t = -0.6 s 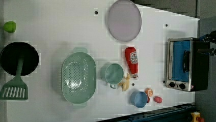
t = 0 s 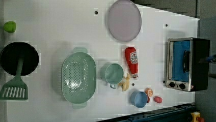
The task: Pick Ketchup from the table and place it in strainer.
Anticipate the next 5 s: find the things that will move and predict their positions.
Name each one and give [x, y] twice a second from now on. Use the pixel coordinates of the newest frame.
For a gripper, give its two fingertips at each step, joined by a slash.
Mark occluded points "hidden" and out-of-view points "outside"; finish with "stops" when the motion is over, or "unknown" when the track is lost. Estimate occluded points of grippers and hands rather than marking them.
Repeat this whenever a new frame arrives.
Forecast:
red plush ketchup bottle: [132, 61] [132, 61] [132, 61] [132, 61] [131, 61] [140, 59] [151, 56] [153, 56] [131, 63] [92, 80] [83, 78]
black robot gripper: [199, 61]/[201, 60] [174, 61]/[176, 61] [150, 61]/[152, 61] [135, 61]/[138, 62] [128, 62]/[132, 63] [135, 60]/[139, 60] [145, 57]/[149, 58] [147, 57]/[150, 58] [125, 64]/[128, 65] [85, 79]/[89, 80] [79, 74]/[84, 74]

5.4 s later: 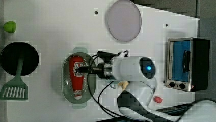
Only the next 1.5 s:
black robot gripper: [75, 70]/[80, 70] [110, 55]/[112, 59] [165, 44]/[178, 58] [196, 44]/[204, 62]

